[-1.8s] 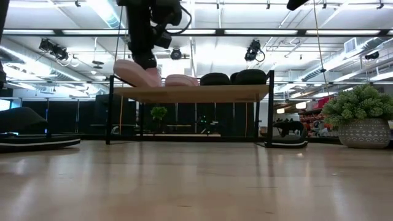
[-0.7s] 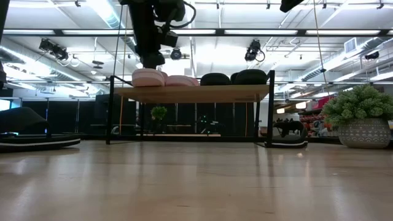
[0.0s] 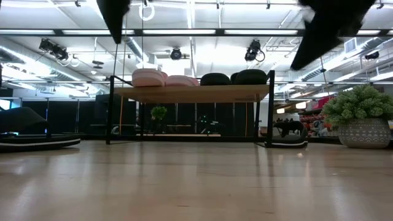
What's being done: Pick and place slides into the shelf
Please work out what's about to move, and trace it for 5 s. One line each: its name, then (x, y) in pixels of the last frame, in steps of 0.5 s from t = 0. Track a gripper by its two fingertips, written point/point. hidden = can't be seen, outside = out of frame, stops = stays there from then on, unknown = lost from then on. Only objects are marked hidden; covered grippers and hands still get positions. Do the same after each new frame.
black flip-flop with white stripe: (286, 136) (286, 136) (289, 136) (289, 136) (289, 136) (289, 136) (289, 136) (289, 136) (289, 136) (289, 136) (302, 125)
robot's left gripper: (120, 44)/(120, 44) (101, 23)/(101, 20) (96, 18)/(96, 16) (96, 18)/(95, 17) (101, 17)/(101, 17) (125, 39)/(125, 39) (127, 43)/(127, 43) (126, 43)/(126, 43) (126, 43)/(126, 43) (125, 42)/(126, 42) (122, 39)/(122, 39)
robot's right gripper: (292, 67)/(295, 66) (290, 100)/(295, 97) (291, 102)/(295, 100) (295, 84)/(298, 84) (302, 63)/(303, 66) (306, 82)/(309, 81) (305, 97)/(311, 93) (301, 117)/(306, 112) (299, 129)/(304, 124) (300, 128)/(303, 126) (310, 116)/(311, 116)

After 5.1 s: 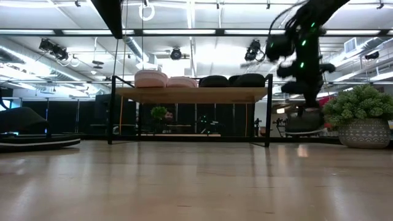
black flip-flop with white stripe: (305, 123) (313, 88) (321, 52) (279, 99) (246, 140) (244, 140) (242, 140) (239, 139) stops
robot's left gripper: (121, 39)/(121, 38) (116, 34)/(115, 34) (116, 33)/(116, 33) (115, 30)/(115, 30) (116, 28)/(116, 28) (114, 27)/(114, 27) (106, 20)/(106, 20) (106, 20)/(106, 20) (109, 23)/(109, 23) (108, 22)/(108, 22) (105, 21)/(105, 21)
robot's right gripper: (311, 106)/(311, 106) (308, 52)/(309, 52) (289, 33)/(289, 34) (254, 105)/(254, 105) (244, 126)/(244, 125) (239, 110)/(241, 109) (259, 113)/(259, 113) (237, 144)/(237, 144) (237, 142)/(237, 142) (241, 137)/(241, 137) (237, 119)/(237, 119)

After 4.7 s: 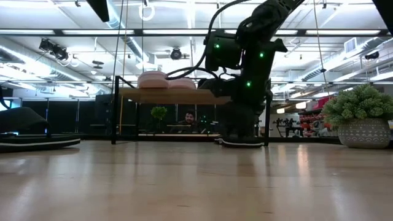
robot's left gripper: (108, 22)/(108, 22) (105, 21)/(105, 21) (102, 19)/(102, 19) (84, 16)/(84, 16) (9, 67)/(9, 67) (4, 84)/(4, 83) (4, 114)/(2, 114) (13, 108)/(7, 100) (27, 109)/(25, 103) (15, 106)/(14, 98) outside
robot's right gripper: (241, 137)/(241, 137) (240, 120)/(240, 120) (248, 138)/(248, 138) (248, 138)/(248, 138) (238, 74)/(238, 75) (242, 41)/(242, 41) stops

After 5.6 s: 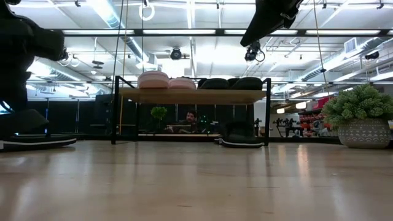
black flip-flop with white stripe: (26, 134) (26, 134) (24, 138) (74, 132) (123, 127) (147, 129) (192, 132) (203, 134) (204, 138) stops
robot's left gripper: (25, 111)/(26, 107) (22, 122)/(23, 121) (20, 131)/(20, 131) (115, 93)/(115, 92) (153, 88)/(154, 88) (166, 109)/(168, 108) (190, 75)/(193, 71) (181, 83)/(183, 81) (164, 120)/(164, 120) (170, 120)/(171, 119) (173, 117)/(173, 118)
robot's right gripper: (243, 44)/(243, 44) (243, 44)/(243, 44) (243, 45)/(243, 45) (241, 48)/(241, 48) (242, 49)/(242, 49) (242, 50)/(242, 50) (243, 51)/(243, 51) (253, 60)/(253, 60) (283, 126)/(283, 126) (278, 132)/(278, 132) (264, 109)/(265, 110)

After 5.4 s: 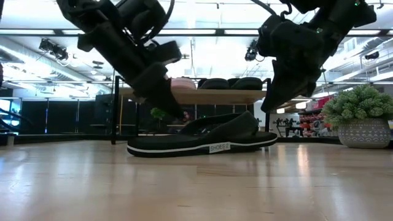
black flip-flop with white stripe: (204, 138) (205, 138) (206, 137) (216, 126) (171, 122) (173, 123) (175, 125) (169, 138) (169, 138) (169, 138) (174, 138)
robot's left gripper: (180, 115)/(183, 116) (191, 118)/(194, 118) (197, 123)/(200, 124) (204, 113)/(204, 113) (167, 108)/(167, 108) (147, 112)/(147, 112) (167, 106)/(172, 106) (168, 111)/(178, 109) (141, 122)/(141, 122) (139, 135)/(139, 135) (170, 124)/(170, 124)
robot's right gripper: (263, 109)/(264, 109) (262, 108)/(263, 109) (263, 109)/(263, 109) (263, 109)/(263, 109) (270, 108)/(270, 108) (271, 107)/(271, 108) (272, 108)/(272, 108) (275, 107)/(276, 107) stops

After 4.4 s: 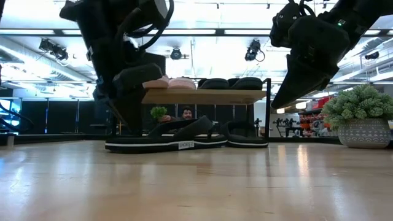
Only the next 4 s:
black flip-flop with white stripe: (169, 138) (173, 138) (177, 139) (177, 139) (177, 139) (182, 139) (177, 139) (182, 139) (189, 139)
robot's left gripper: (140, 133)/(141, 133) (165, 127)/(165, 127) (155, 132)/(155, 132) (147, 131)/(147, 131) (147, 132)/(147, 131) (156, 128)/(157, 127) (159, 127)/(159, 126) (170, 141)/(170, 141) (185, 140)/(185, 139)
robot's right gripper: (274, 105)/(274, 106) (274, 105)/(274, 105) (268, 109)/(268, 109) (232, 135)/(232, 135) (225, 146)/(225, 146) (220, 141)/(220, 141) (217, 119)/(217, 119) (231, 86)/(231, 86) (240, 102)/(240, 102)

